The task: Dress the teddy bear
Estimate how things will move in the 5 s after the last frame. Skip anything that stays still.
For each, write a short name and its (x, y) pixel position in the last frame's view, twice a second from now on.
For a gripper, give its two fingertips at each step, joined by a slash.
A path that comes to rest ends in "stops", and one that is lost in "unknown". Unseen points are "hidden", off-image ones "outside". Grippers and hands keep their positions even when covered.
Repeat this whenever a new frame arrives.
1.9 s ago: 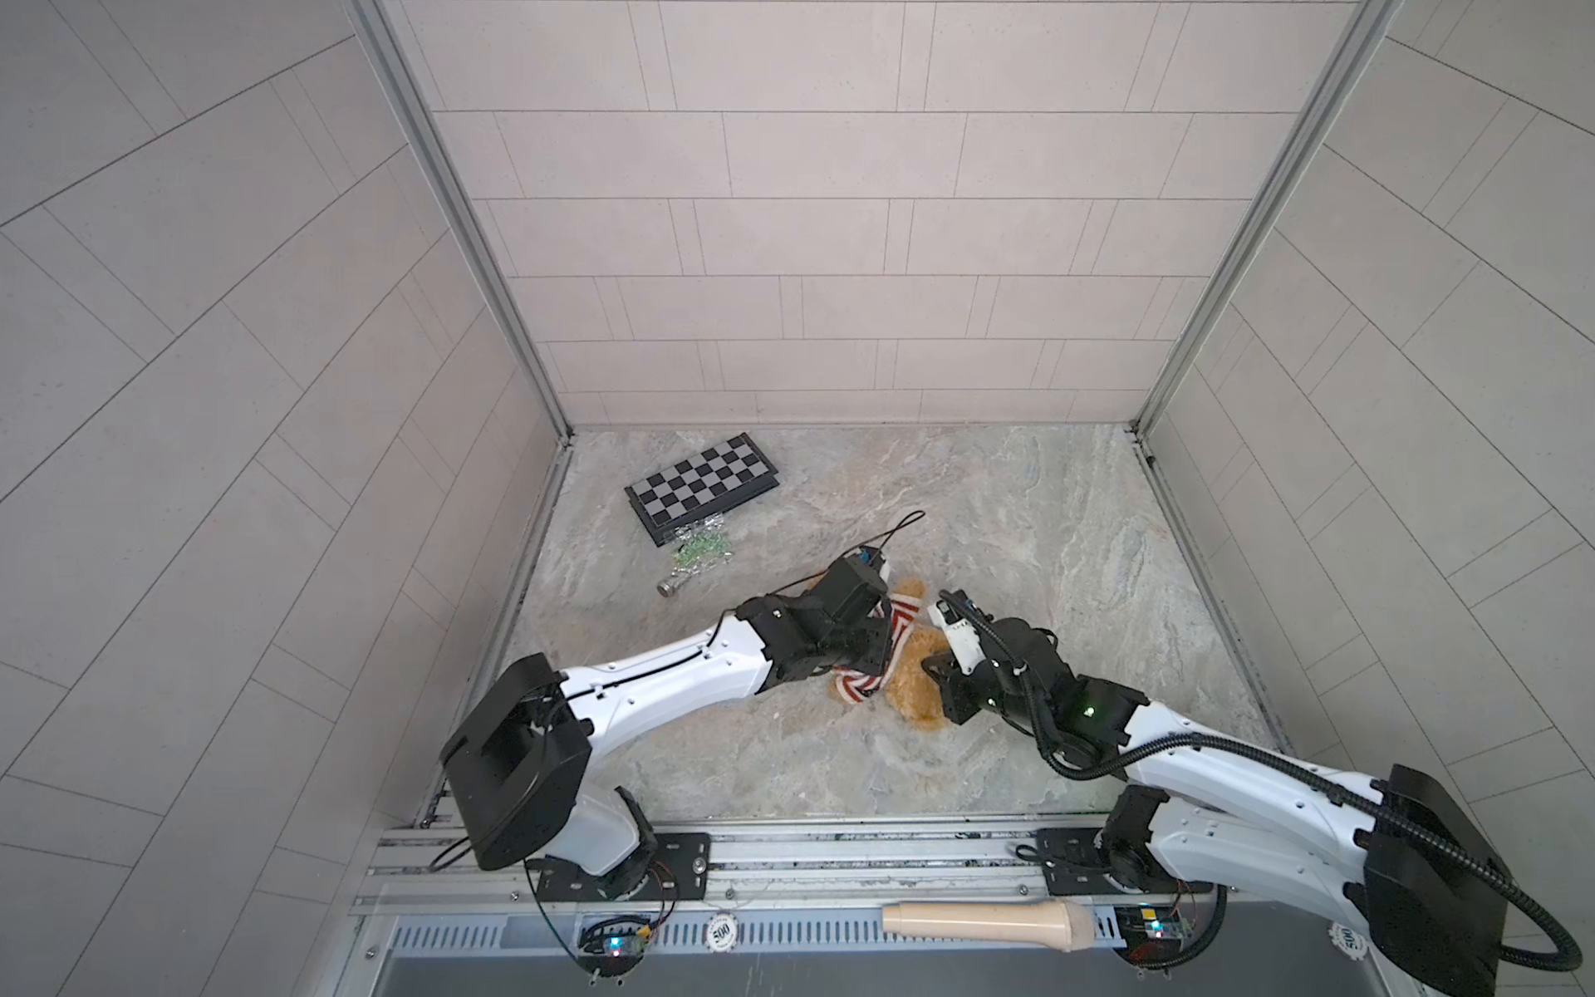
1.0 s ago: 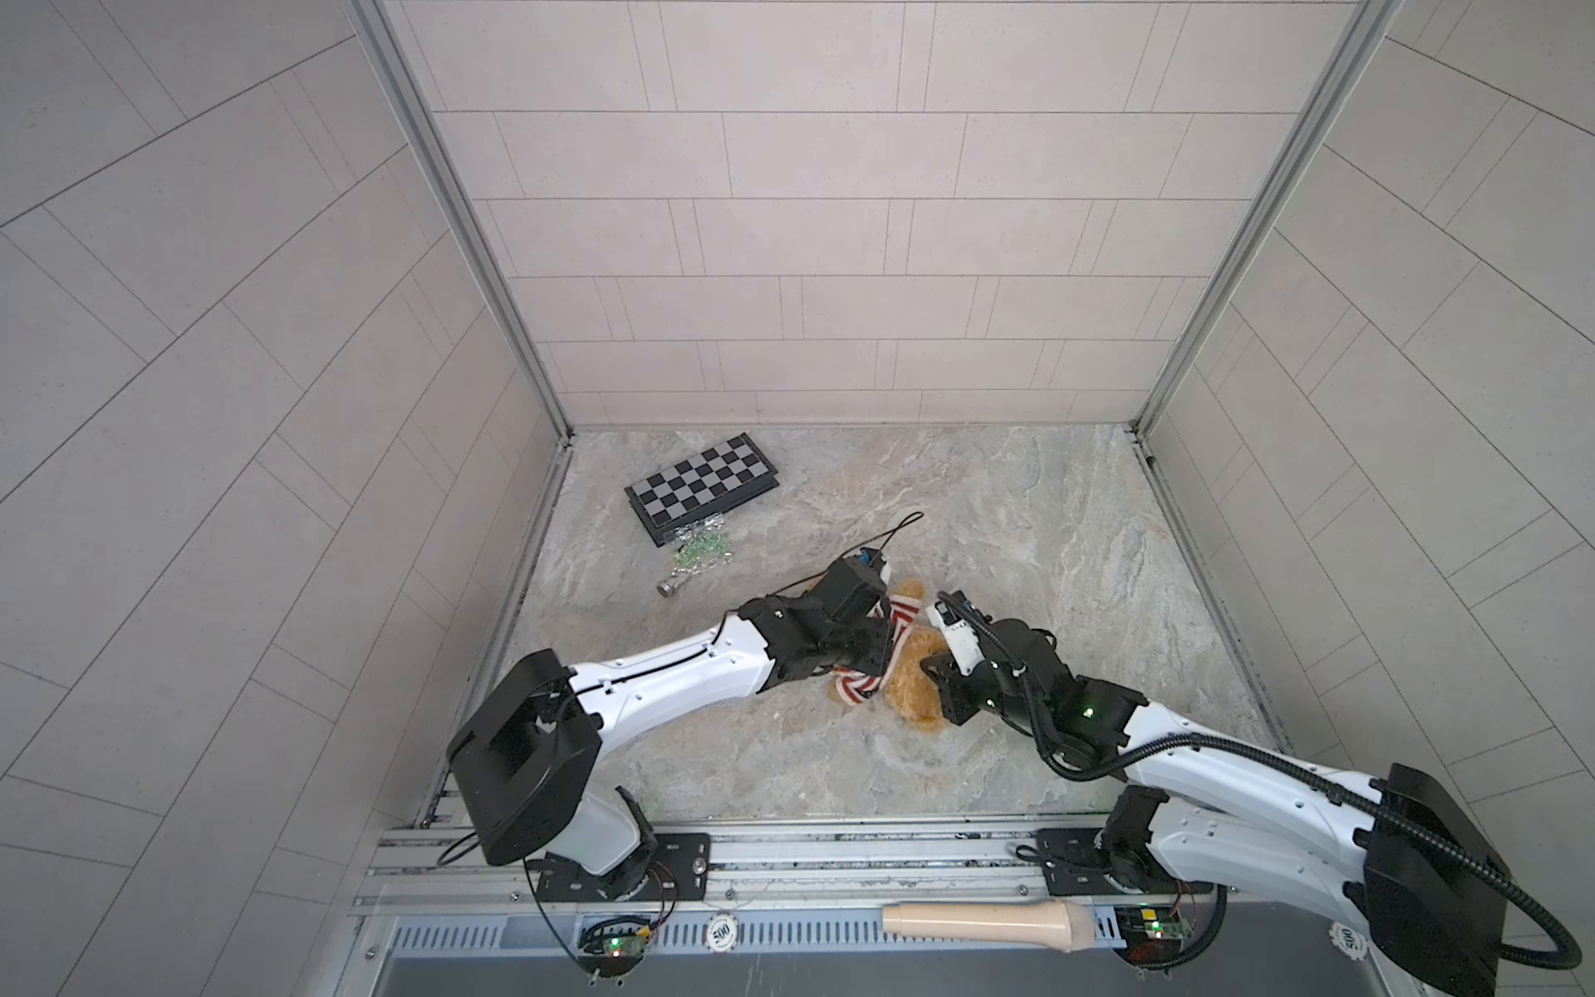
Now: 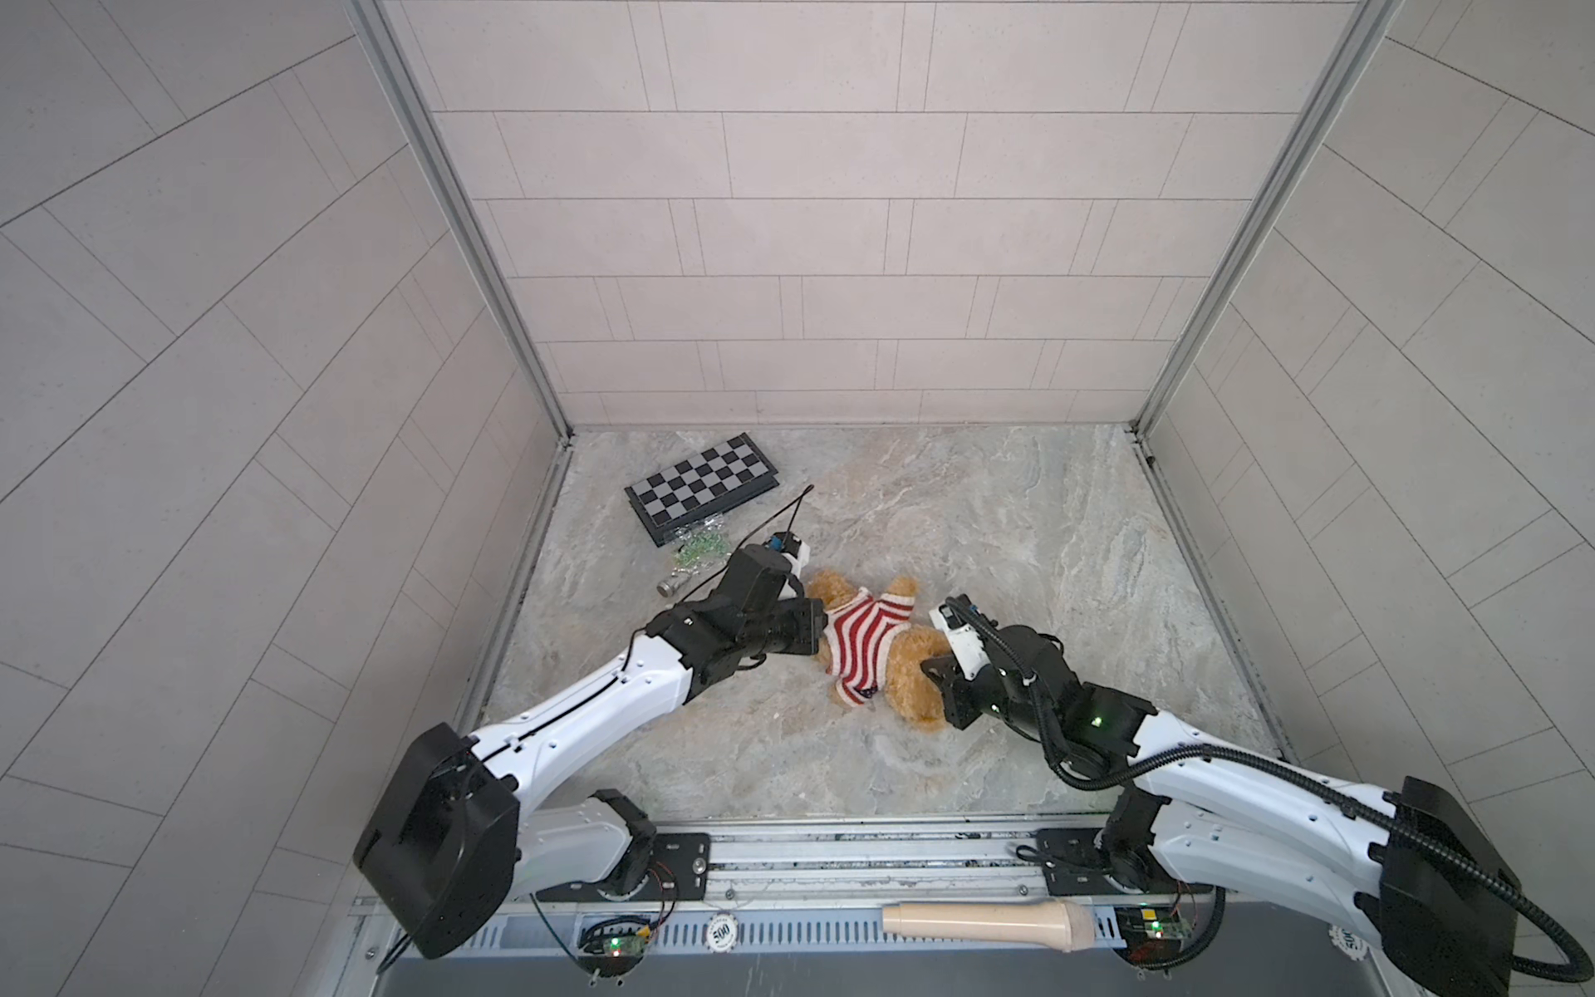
left gripper: (827, 631)/(822, 641) (845, 600)/(838, 616) (857, 607)/(851, 623) (864, 613)/(859, 626) (855, 606)/(851, 617) (833, 591)/(830, 601) (827, 591)/(825, 601) (825, 596)/(821, 608) (824, 609)/(809, 641) (852, 655)/(835, 688) (862, 670)/(848, 697)

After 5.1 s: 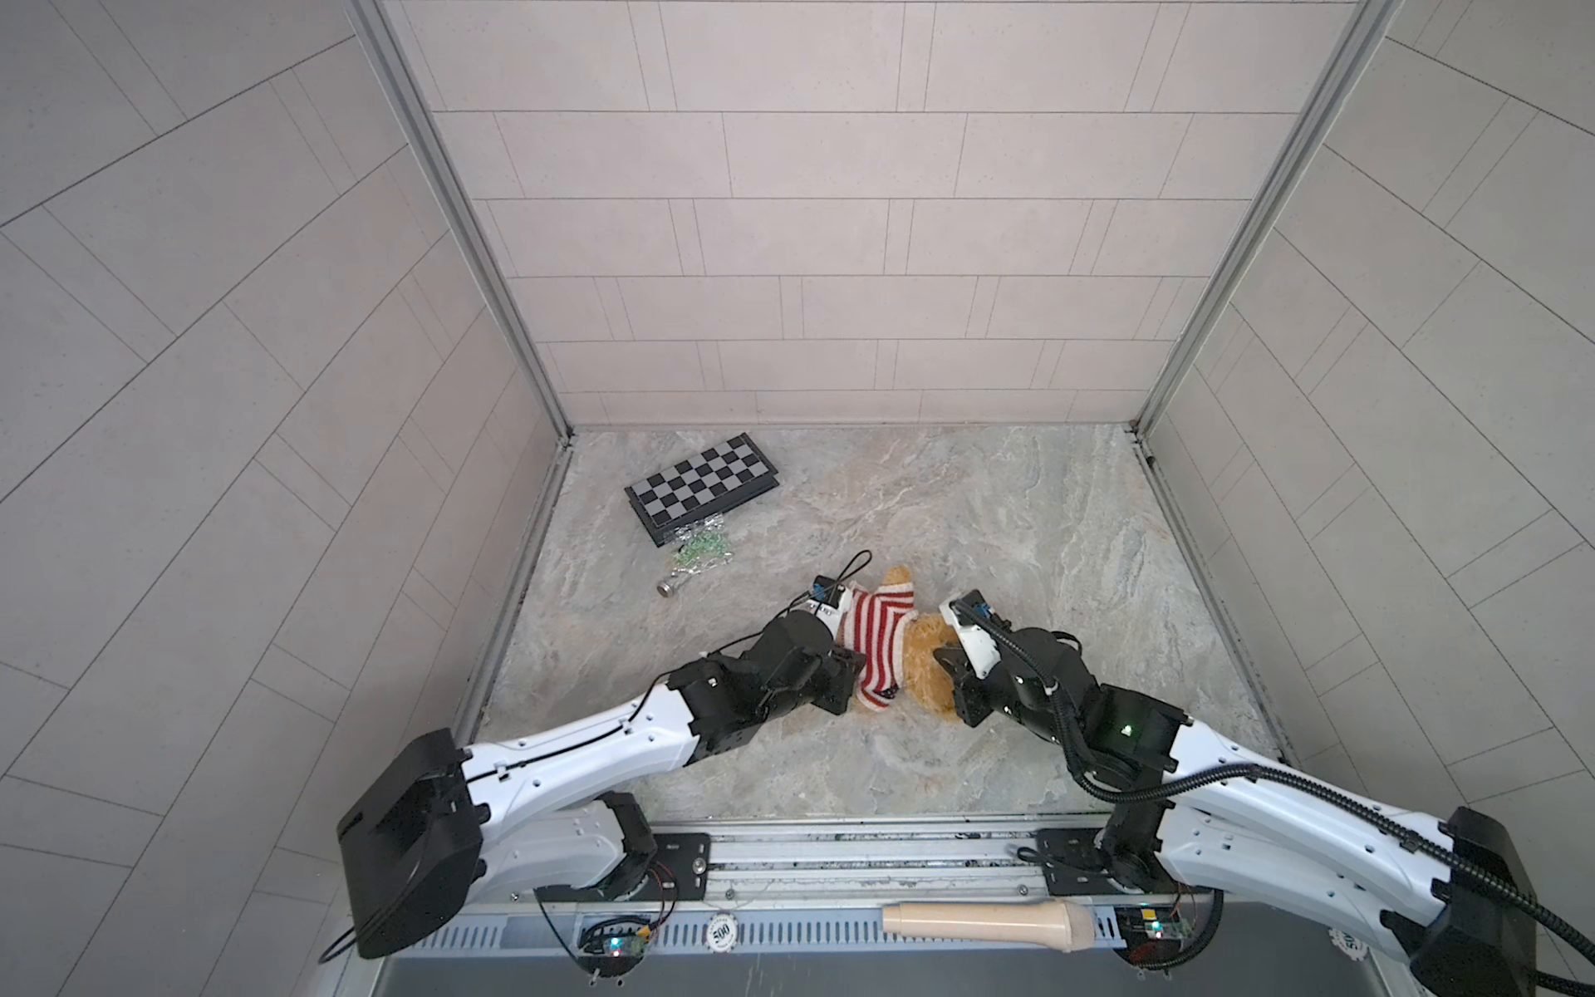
brown teddy bear: (885, 648) (889, 641) (898, 631) (904, 627) (916, 622) (925, 615) (927, 611) (926, 616) (926, 628) (928, 641) (912, 649)
red and white striped sweater: (875, 638) (875, 630) (877, 617) (885, 611) (894, 599) (905, 584) (909, 577) (907, 582) (905, 601) (910, 615) (890, 638)
left gripper: (862, 670)/(850, 695) (843, 663)/(837, 681) (832, 651)/(826, 673) (860, 677)/(843, 712) (894, 697)/(872, 732) (902, 676)/(887, 711) (900, 669)/(887, 699) (898, 671)/(882, 704) (893, 667)/(875, 702) (890, 649)/(871, 678) (892, 659)/(875, 680)
right gripper: (932, 653)/(945, 646) (936, 651)/(949, 643) (944, 643)/(956, 636) (944, 636)/(956, 629) (950, 630)/(960, 622) (949, 624)/(959, 615) (947, 617)/(957, 609) (954, 611)/(959, 602) (968, 612)/(976, 596) (981, 623)/(1008, 599) (972, 644)/(996, 608)

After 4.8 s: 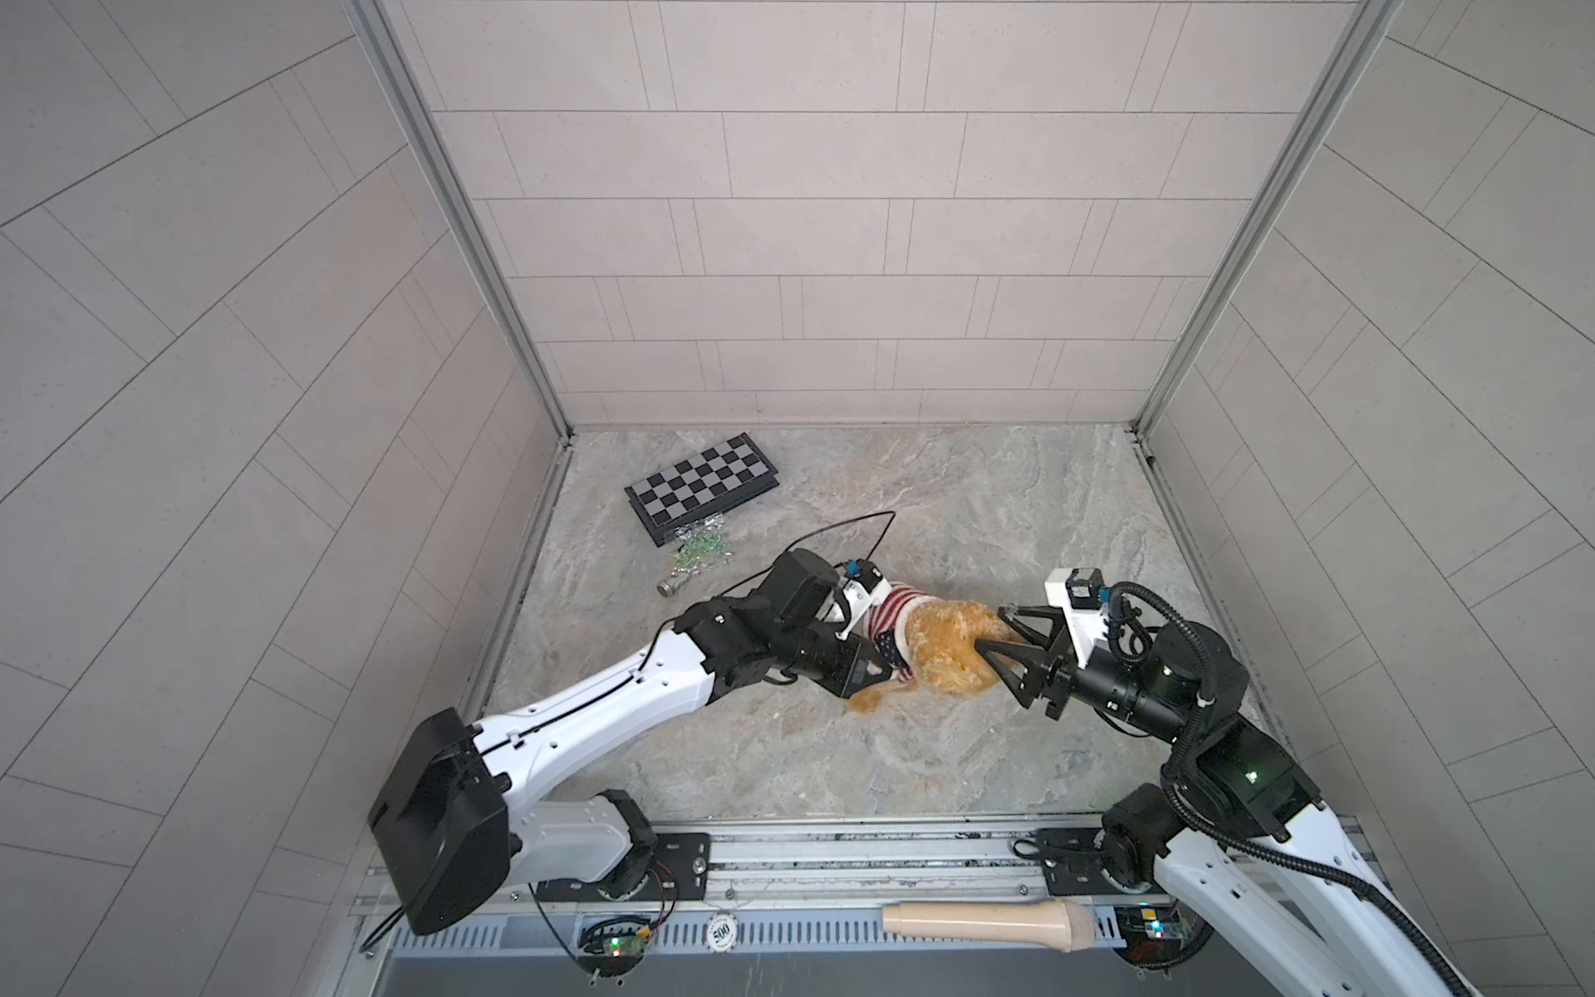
brown teddy bear: (917, 646) (905, 653) (880, 641) (862, 611) (865, 611) (865, 605) (870, 612) (881, 657) (885, 650) stops
red and white striped sweater: (895, 631) (882, 648) (870, 638) (860, 603) (862, 606) (863, 600) (868, 607) (883, 650) stops
left gripper: (897, 658)/(877, 680) (885, 661)/(872, 680) (877, 636)/(862, 656) (845, 586)/(835, 611) (855, 608)/(847, 628) (856, 613)/(846, 628) (852, 618)/(844, 634) stops
right gripper: (974, 646)/(999, 611) (969, 641)/(992, 603) (950, 623)/(974, 593) (945, 613)/(969, 588) (942, 613)/(969, 591) (948, 613)/(973, 591) (952, 611)/(977, 591) (952, 611)/(979, 593) (954, 614)/(974, 602) (953, 608)/(970, 599) (945, 591)/(959, 581)

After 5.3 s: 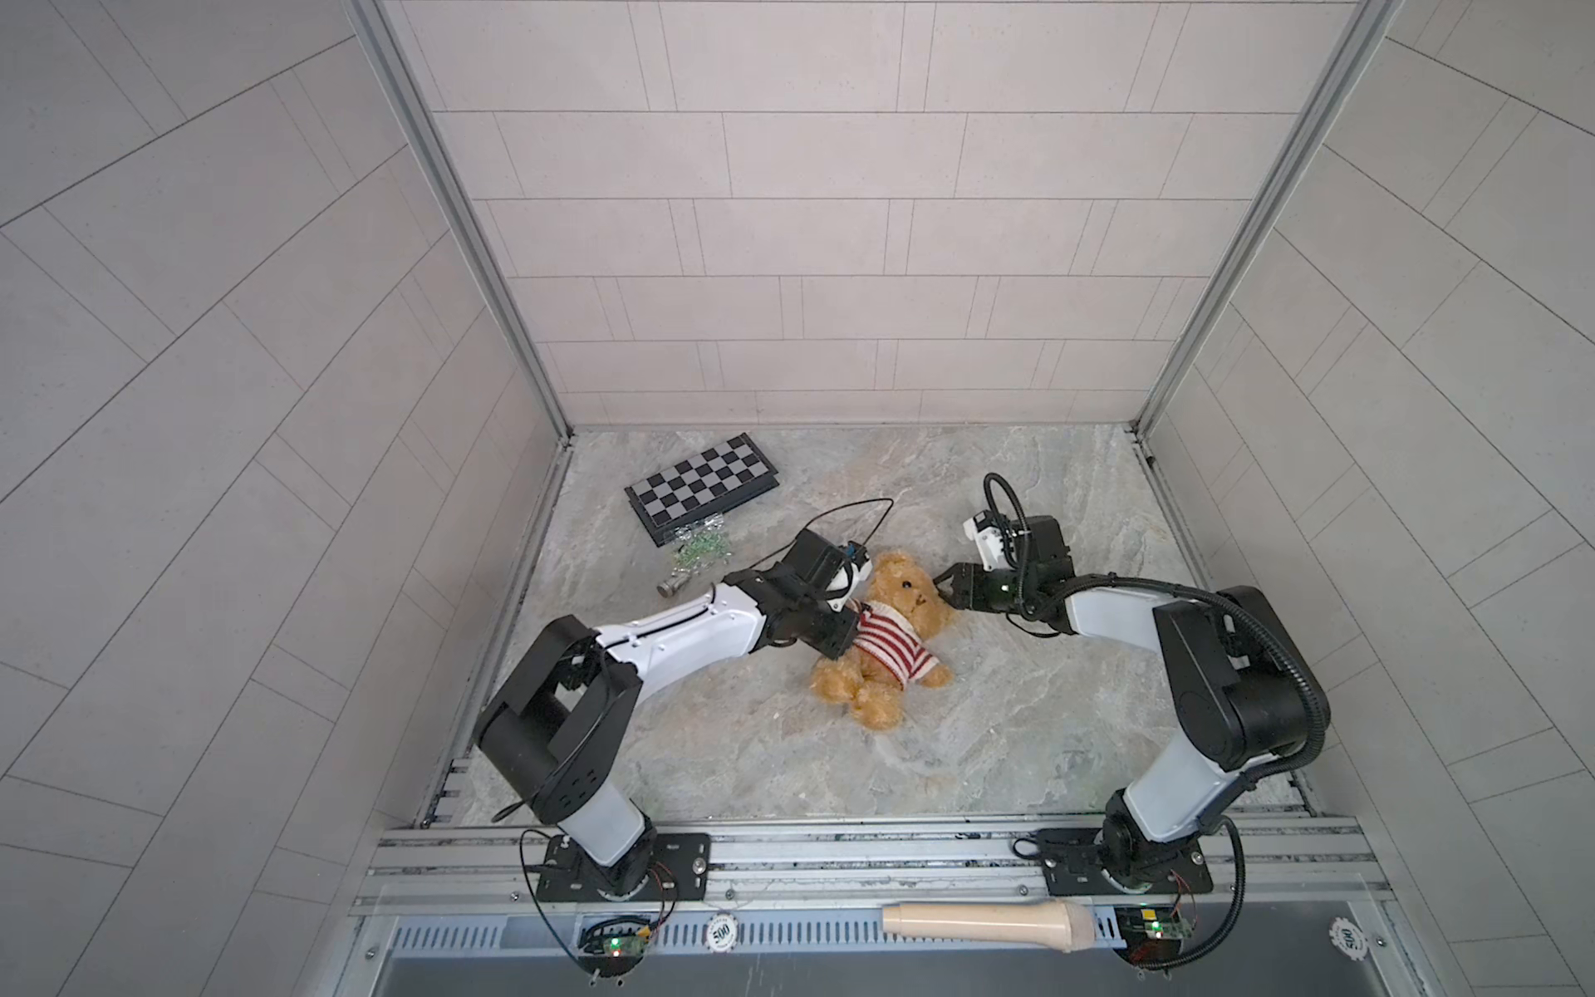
red and white striped sweater: (890, 641) (890, 641) (894, 644) (902, 648) (903, 647) (901, 644) (898, 643) (890, 643) (877, 638) (866, 629) (860, 626)
left gripper: (860, 626)/(847, 646) (861, 615)/(849, 635) (868, 633)/(857, 655) (886, 678)/(875, 700) (892, 672)/(882, 690) (882, 666)/(874, 685) (873, 665)/(865, 687) (847, 648)/(837, 677) (818, 639)/(806, 672) (804, 656)/(795, 688) (793, 656)/(785, 692)
right gripper: (935, 583)/(947, 573) (941, 581)/(954, 574) (953, 578)/(967, 571) (964, 592)/(977, 587) (968, 597)/(979, 591) (969, 600)/(979, 592) (969, 602)/(979, 595) (955, 589)/(966, 582) (926, 565)/(938, 556) (896, 542)/(908, 533) (886, 532)/(898, 523)

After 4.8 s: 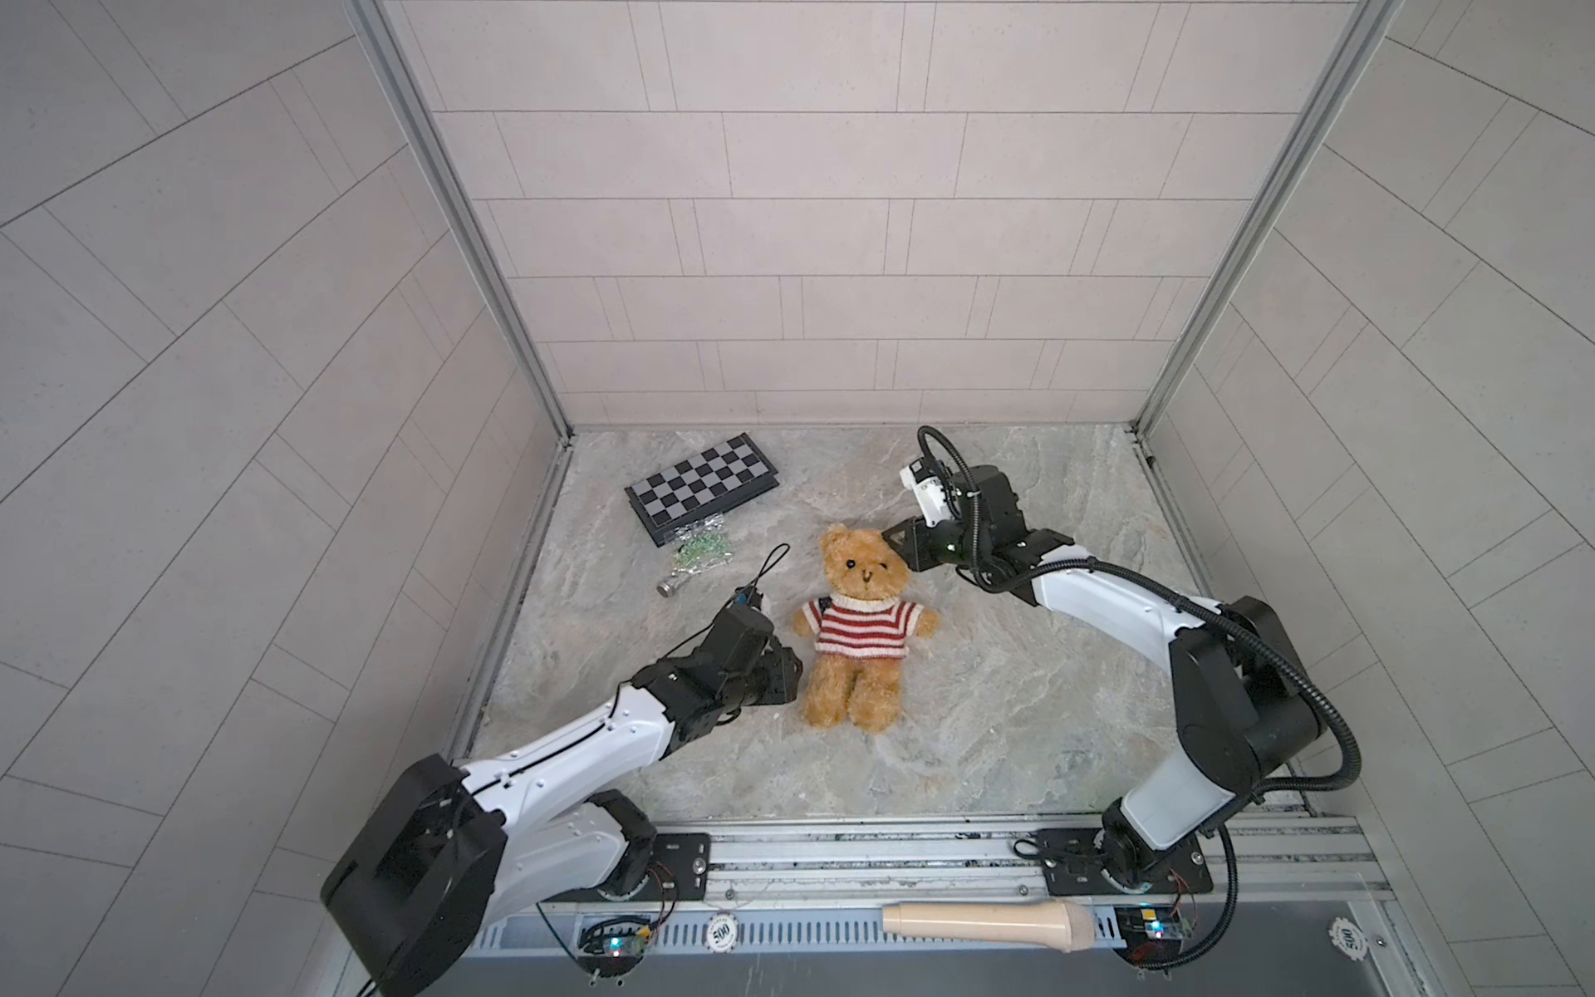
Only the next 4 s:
brown teddy bear: (860, 626) (855, 620) (842, 604) stops
red and white striped sweater: (860, 626) (855, 618) (842, 600) stops
left gripper: (800, 663)/(790, 695) (770, 639)/(742, 677) (718, 605)/(639, 644) (691, 587)/(589, 626) (684, 581)/(594, 606) (680, 582)/(596, 604) (680, 572)/(599, 592) (686, 559)/(608, 572) (690, 553)/(616, 563)
right gripper: (882, 533)/(895, 526) (917, 549)/(926, 530) (990, 595)/(991, 554) (1045, 628)/(1052, 579) (1055, 627)/(1070, 582) (1045, 621)/(1060, 577) (1040, 615)/(1052, 572) (1033, 607)/(1044, 565) (1027, 598)/(1037, 556)

